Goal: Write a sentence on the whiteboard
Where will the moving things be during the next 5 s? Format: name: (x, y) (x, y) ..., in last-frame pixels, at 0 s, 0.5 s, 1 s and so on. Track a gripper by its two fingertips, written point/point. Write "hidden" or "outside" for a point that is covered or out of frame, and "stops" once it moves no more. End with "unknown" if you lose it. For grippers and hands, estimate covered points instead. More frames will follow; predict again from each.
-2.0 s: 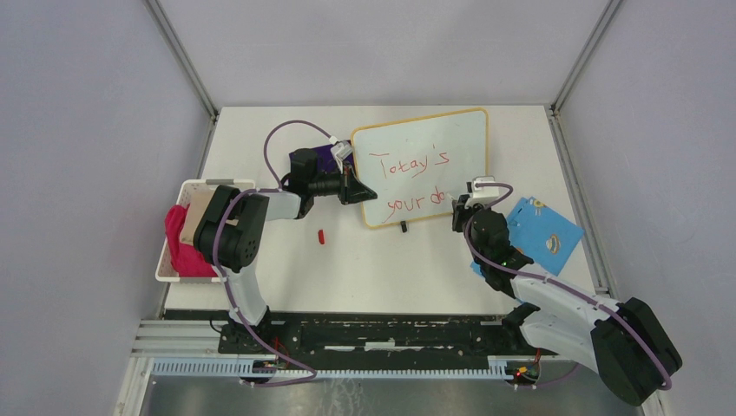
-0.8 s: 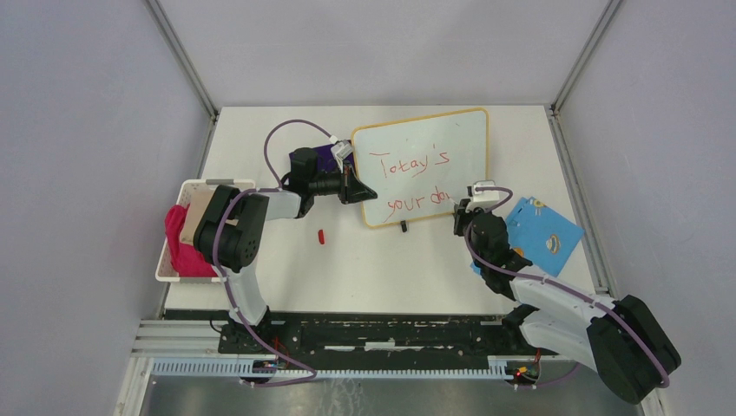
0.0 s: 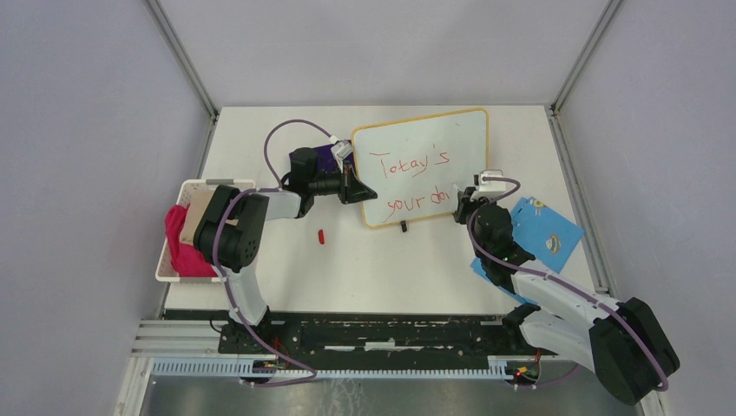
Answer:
white marker pen: (461, 197) (461, 198) (460, 203) (459, 208) (456, 210) (451, 217) (456, 205) (480, 207) stops
robot's right gripper: (462, 191)/(465, 191) (461, 194)/(464, 194) (461, 198)/(463, 198) (458, 205)/(461, 205) (454, 208)/(456, 207) (447, 214)/(449, 214) (440, 211)/(442, 210) (487, 194)/(490, 195) (476, 213)/(478, 214) (475, 205)/(478, 206) (475, 207)/(478, 207)

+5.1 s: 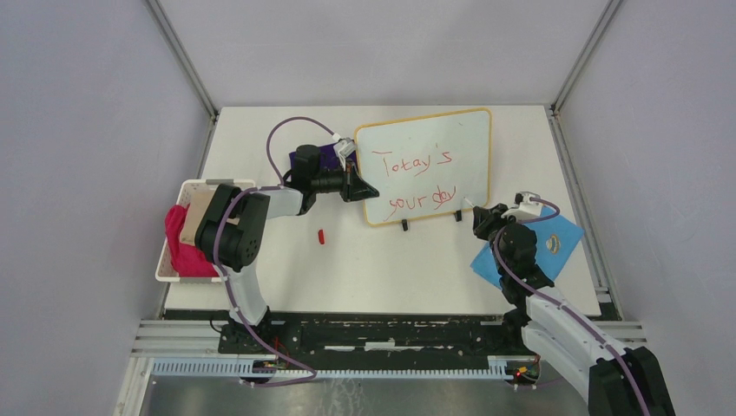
robot's left gripper: (378, 194)/(378, 195) (378, 194)/(378, 194) (378, 194)/(378, 194) (378, 194)/(378, 194) (378, 194)/(378, 194) (378, 194)/(379, 194) (378, 194)/(379, 194) (378, 193)/(379, 194) (373, 198)/(378, 202) (358, 205)/(373, 212) (303, 178)/(332, 179)

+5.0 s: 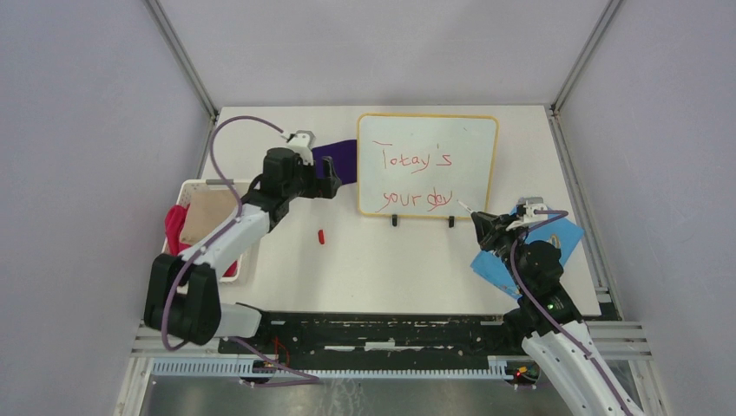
white marker pen: (474, 214) (461, 208) (456, 214) (455, 214) (455, 214) (455, 214) (455, 214) (457, 212) (456, 204) (429, 184) (437, 199)
red marker cap: (321, 237) (321, 237) (321, 237) (321, 237) (321, 237) (321, 237) (321, 237) (322, 229) (327, 205) (347, 160) (352, 136)
robot's left gripper: (312, 179)/(339, 182) (290, 199)/(319, 191) (305, 232)/(334, 227) (309, 240)/(328, 237) (313, 236)/(326, 234) (315, 235)/(324, 234) (319, 234)/(323, 233) (319, 236)/(323, 236) (327, 188)/(329, 188) (346, 149)/(347, 149) (350, 128)/(350, 128)
robot's right gripper: (473, 213)/(476, 213) (458, 210)/(460, 209) (455, 212)/(457, 211) (454, 214)/(456, 213) (454, 214)/(457, 213) (455, 214)/(457, 213) (455, 214)/(457, 213) (456, 216)/(458, 215) (462, 187)/(465, 185) (432, 146)/(436, 145) (434, 203)/(438, 201)

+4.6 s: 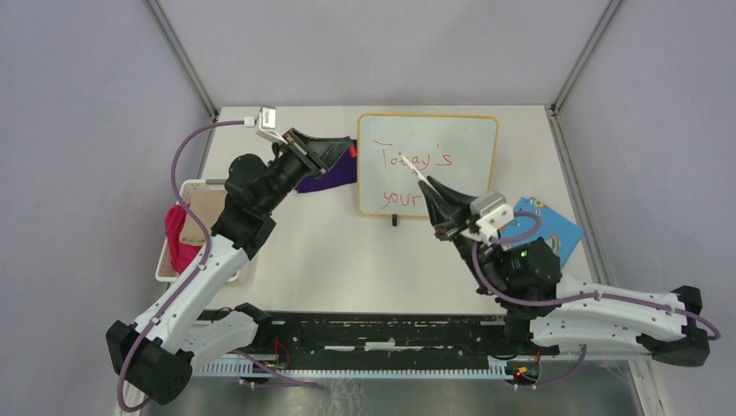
white marker pen: (422, 178) (437, 204) (407, 209) (404, 208) (400, 207) stops
red marker cap: (352, 148) (353, 133) (362, 128) (365, 134) (370, 143) (374, 149) (371, 149) (369, 150) (370, 153) stops
robot's left gripper: (348, 140)/(350, 139) (349, 122)/(349, 122) (359, 118)/(358, 118) (361, 125)/(361, 125) (365, 134)/(364, 133) (370, 141)/(370, 140) (365, 141)/(365, 140) (365, 143)/(364, 142) (365, 145)/(365, 144) (368, 148)/(368, 147) (369, 149)/(369, 148)
robot's right gripper: (423, 177)/(427, 174) (438, 204)/(442, 202) (407, 211)/(411, 209) (395, 210)/(399, 207) stops

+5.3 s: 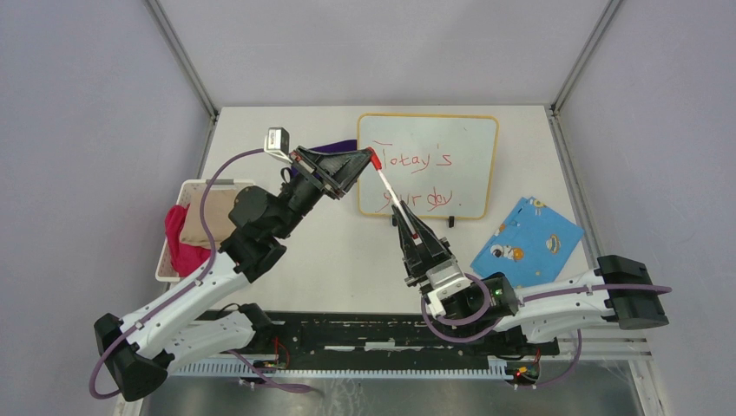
white marker pen: (397, 202) (396, 203) (396, 203) (397, 201) (399, 199) (402, 193) (403, 191) (417, 185) (443, 186) (442, 192) (441, 198)
red marker cap: (375, 159) (377, 163) (379, 167) (382, 168) (384, 166) (388, 160) (388, 157) (402, 154) (427, 157) (423, 164) (419, 171)
robot's left gripper: (371, 151)/(370, 150) (375, 155)/(375, 155) (377, 160)/(376, 159) (380, 162)/(380, 161) (384, 162)/(384, 161) (389, 161)/(389, 160) (395, 169)/(395, 168) (403, 196)/(405, 195) (387, 160)/(396, 164) (415, 160)/(427, 163) (417, 155)/(422, 157)
robot's right gripper: (395, 205)/(399, 202) (394, 204)/(398, 202) (392, 202)/(397, 200) (393, 199)/(398, 197) (395, 197)/(399, 195) (397, 193)/(402, 191) (400, 188)/(405, 186) (415, 185)/(420, 183) (449, 190)/(453, 188) (442, 196)/(445, 193) (438, 197)/(442, 195)

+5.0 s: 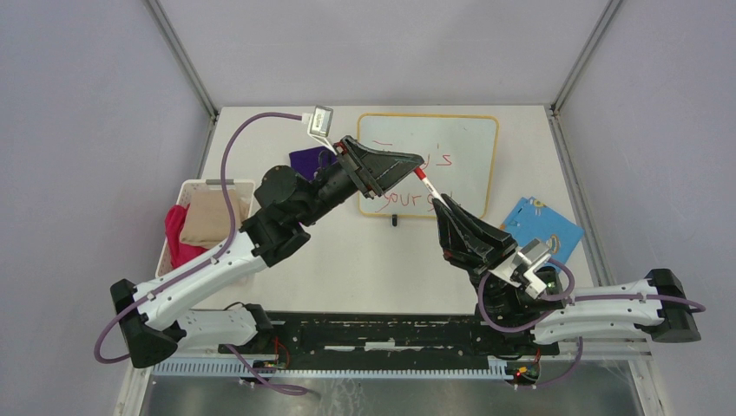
white marker pen: (440, 199) (440, 199) (439, 198) (442, 196) (441, 189) (439, 181) (439, 184) (434, 194) stops
red marker cap: (419, 171) (419, 171) (417, 169) (421, 168) (422, 161) (421, 152) (419, 157) (410, 167) (407, 172) (407, 168) (407, 162)
robot's left gripper: (419, 156)/(422, 157) (421, 158)/(422, 158) (422, 158)/(423, 157) (427, 158)/(428, 158) (435, 162)/(436, 162) (443, 202)/(449, 205) (410, 176)/(416, 178) (418, 168)/(423, 170) (418, 164)/(420, 164) (423, 163)/(424, 163) (418, 172)/(428, 174)
robot's right gripper: (437, 197)/(441, 195) (438, 197)/(441, 194) (434, 195)/(438, 193) (437, 194)/(441, 192) (438, 189)/(442, 187) (437, 182)/(441, 180) (443, 191)/(447, 188) (435, 198)/(439, 195) (428, 199)/(431, 196) (427, 196)/(431, 193) (423, 196)/(427, 193)

